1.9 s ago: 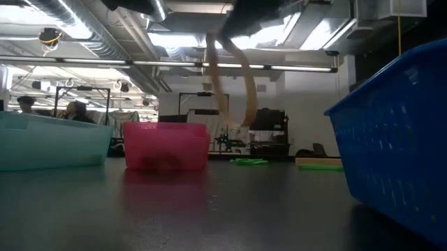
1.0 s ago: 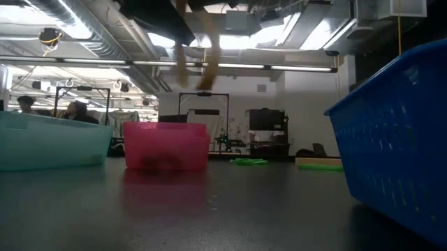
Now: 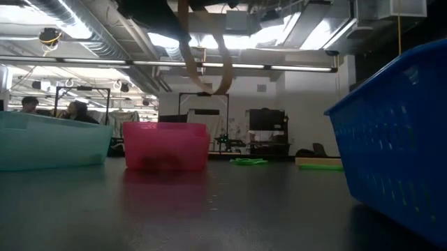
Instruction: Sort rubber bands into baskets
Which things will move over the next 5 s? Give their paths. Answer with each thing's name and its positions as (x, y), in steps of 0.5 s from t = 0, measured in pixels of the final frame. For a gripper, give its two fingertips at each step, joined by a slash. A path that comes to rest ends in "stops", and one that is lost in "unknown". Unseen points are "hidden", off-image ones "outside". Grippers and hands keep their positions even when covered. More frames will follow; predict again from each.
tan rubber band: (205, 43) (129, 65) (71, 84) (52, 117) (34, 152) (24, 163) stops
left gripper: (191, 38)/(187, 41) (129, 32)/(126, 44) (80, 38)/(76, 54) (61, 38)/(58, 64) (61, 17)/(27, 44) (42, 16)/(15, 30) outside outside outside outside outside
right gripper: (189, 5)/(194, 10) (199, 18)/(206, 20) (207, 29)/(214, 31) (209, 32)/(214, 36) (211, 34)/(216, 38) (221, 36)/(226, 39) (234, 25)/(239, 29) (243, 9)/(249, 15) outside outside outside

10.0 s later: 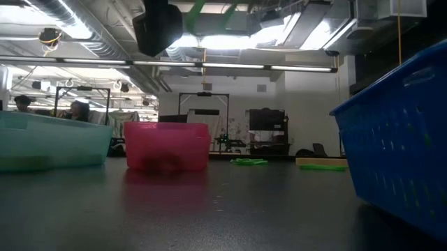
green rubber band: (213, 11) (212, 9) (214, 7) (228, 8) (243, 9) (277, 13) (394, 29) hidden hidden hidden hidden

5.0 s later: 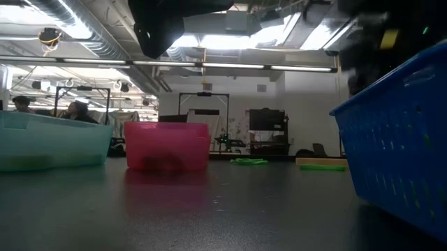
right gripper: (412, 129)/(433, 129) (406, 155)/(423, 155) (404, 159)/(421, 159) (408, 162)/(418, 162) (388, 134)/(396, 134) (358, 91)/(365, 93) outside outside outside outside outside

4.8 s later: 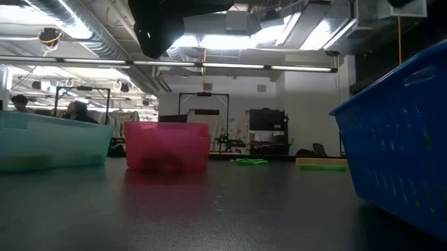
tan rubber band: hidden hidden hidden hidden hidden hidden hidden (290, 112) (260, 98) (254, 92) (250, 90)
left gripper: (234, 1)/(230, 8) (234, 1)/(230, 8) (234, 1)/(230, 8) (234, 1)/(230, 8) (235, 2)/(231, 8) (236, 2)/(232, 9) (241, 8)/(237, 16) (245, 21)/(242, 29) (244, 39)/(237, 58) (241, 46)/(233, 68) (240, 50)/(234, 64)
right gripper: outside (388, 94)/(412, 94) (379, 119)/(406, 119) (380, 153)/(405, 153) (385, 165)/(401, 165) (390, 171)/(397, 171) (323, 111)/(330, 114) (268, 61)/(274, 67) (245, 34)/(252, 43) (237, 25)/(243, 34) (232, 23)/(237, 33)

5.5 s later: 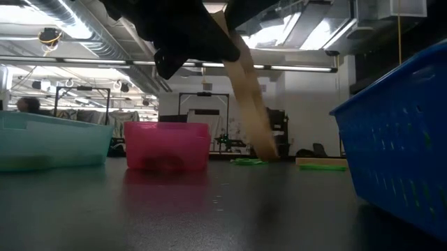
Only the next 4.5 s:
tan rubber band: (247, 88) (242, 90) (225, 86) (161, 60) (92, 45) (55, 81) (59, 97) (70, 155) stops
left gripper: (238, 54)/(235, 60) (234, 46)/(231, 53) (215, 33)/(211, 40) (149, 7)/(142, 13) (90, 9)/(83, 16) (70, 37)/(64, 44) (67, 39)/(56, 52) (63, 17)/(15, 36) (41, 15)/(15, 31) outside
right gripper: (226, 21)/(231, 31) (224, 22)/(229, 31) (224, 28)/(232, 33) (236, 47)/(250, 45) (243, 50)/(262, 43) stops

